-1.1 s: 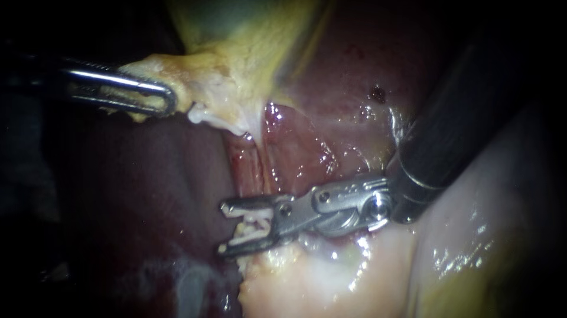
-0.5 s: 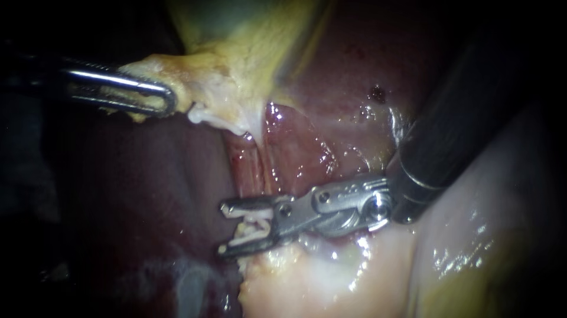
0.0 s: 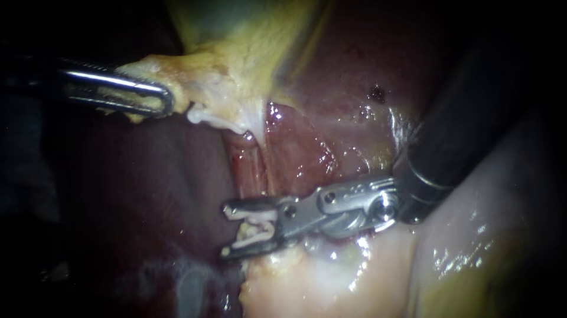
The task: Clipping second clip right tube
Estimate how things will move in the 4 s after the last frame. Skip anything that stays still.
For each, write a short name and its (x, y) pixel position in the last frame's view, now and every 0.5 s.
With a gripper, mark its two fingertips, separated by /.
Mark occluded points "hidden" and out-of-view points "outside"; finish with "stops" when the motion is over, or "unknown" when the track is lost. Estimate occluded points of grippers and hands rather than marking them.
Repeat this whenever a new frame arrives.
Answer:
white surgical clip: (255, 228) (274, 215) (293, 202) (293, 195) (267, 198) (251, 201) (243, 221) (237, 231) (237, 228)
thin pink tissue tube: (267, 172) (266, 173) (266, 174) (264, 174) (260, 172) (254, 172) (250, 174) (245, 178) (246, 178)
right gripper: (224, 208)/(221, 254) (245, 195)/(242, 243) (265, 182)/(263, 232) (268, 175)/(265, 225) (244, 178)/(238, 224) (226, 182)/(221, 226) (214, 199)/(212, 245) (205, 208)/(202, 257) (205, 214)/(203, 245)

